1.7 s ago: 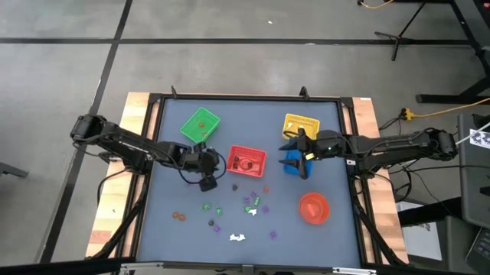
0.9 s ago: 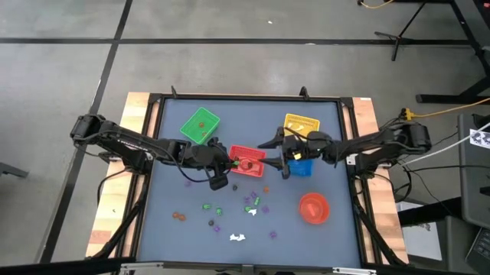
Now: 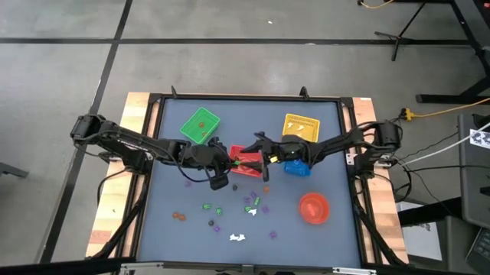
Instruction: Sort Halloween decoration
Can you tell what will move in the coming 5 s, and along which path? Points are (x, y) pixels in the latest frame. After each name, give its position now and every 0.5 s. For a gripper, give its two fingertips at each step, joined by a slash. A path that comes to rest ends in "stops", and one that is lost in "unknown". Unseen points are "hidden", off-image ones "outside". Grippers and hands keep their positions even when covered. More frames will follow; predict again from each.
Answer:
green monster figurine: (236, 163) (237, 160) (238, 158) (240, 156) (239, 158) (239, 159) (239, 159) (238, 159) (238, 159) (239, 161) (246, 163)
robot's right gripper: (241, 164)/(240, 152) (240, 164)/(240, 152) (240, 164)/(240, 153) (240, 165)/(240, 154) (241, 166)/(239, 155) (241, 167)/(239, 155) (240, 164)/(240, 157) (240, 161)/(240, 160) (240, 161)/(240, 160) (240, 162)/(240, 161) (249, 164)/(249, 163)

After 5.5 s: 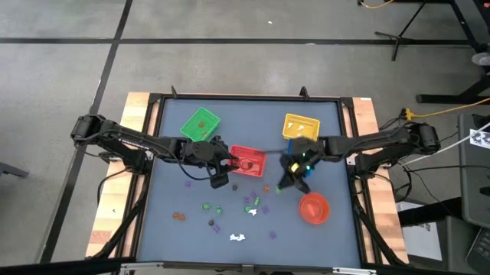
green monster figurine: (278, 189) hidden hidden hidden (305, 215) (305, 215) (305, 215) (305, 215) hidden hidden hidden
robot's left gripper: (238, 160)/(239, 168) (238, 160)/(239, 168) (238, 160)/(239, 168) (238, 160)/(239, 168) (238, 160)/(239, 168) (238, 163)/(239, 172) (235, 180)/(234, 189) stops
robot's right gripper: (279, 189)/(279, 189) (303, 209)/(303, 209) (310, 210)/(310, 209) (310, 212)/(310, 207) (310, 213)/(310, 205) (310, 213)/(310, 205) (310, 213)/(310, 205) (309, 214)/(309, 206) (293, 218)/(291, 210) (285, 220)/(282, 210) (282, 236)/(278, 226)

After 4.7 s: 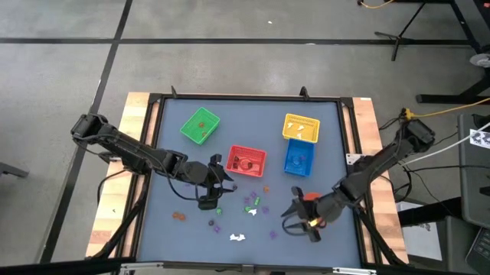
robot's right gripper: (285, 228)/(281, 217) (280, 237)/(276, 228) (276, 243)/(271, 234) (274, 237)/(270, 229) (276, 240)/(271, 231) (276, 239)/(271, 231) (275, 237)/(273, 234) (272, 239)/(270, 235) (270, 237)/(268, 234) (271, 235)/(269, 232) (278, 215)/(277, 211)

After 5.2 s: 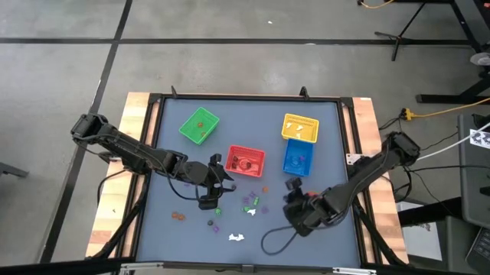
robot's left gripper: (235, 182)/(233, 191) (235, 182)/(233, 191) (235, 182)/(233, 191) (235, 182)/(233, 191) (235, 182)/(233, 191) (235, 182)/(233, 191) (235, 182)/(233, 191) (240, 197)/(238, 206) (252, 210)/(250, 219) (258, 212)/(256, 221) (255, 209)/(253, 217)
robot's right gripper: (286, 199)/(285, 196) (299, 166)/(299, 163) (298, 158)/(298, 155) (297, 161)/(297, 158) (297, 161)/(297, 158) (297, 162)/(297, 156) (297, 165)/(297, 154) (295, 165)/(296, 154) stops

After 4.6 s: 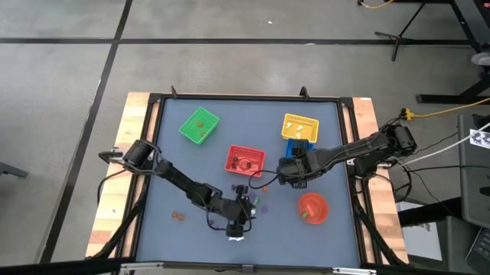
white ghost figurine: (252, 212) (252, 212) (252, 212) (252, 212) (252, 212) (253, 212) (254, 210) (263, 200) (286, 167) (290, 132) (292, 125)
robot's left gripper: (257, 210)/(256, 218) (254, 209)/(254, 217) (254, 209)/(253, 217) (253, 209)/(253, 216) (253, 210)/(253, 215) (254, 211)/(253, 214) (255, 211)/(255, 214) (265, 201)/(265, 203) (287, 168)/(287, 171) (293, 132)/(293, 135) (294, 124)/(295, 127)
robot's right gripper: (293, 166)/(294, 154) (292, 166)/(293, 155) (291, 166)/(292, 155) (291, 166)/(292, 155) (291, 166)/(292, 155) (291, 166)/(292, 155) (291, 166)/(292, 155) (297, 159)/(299, 147) (304, 153)/(306, 141) stops

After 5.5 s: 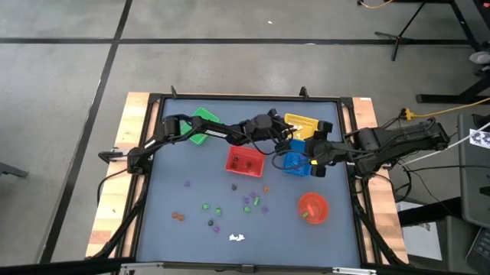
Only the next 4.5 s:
robot's left gripper: (296, 127)/(297, 130) (294, 124)/(297, 131) (292, 121)/(295, 129) (263, 131)/(264, 140) (229, 166)/(229, 176) (196, 200)/(197, 210) (180, 206)/(180, 216) (182, 215)/(182, 224) stops

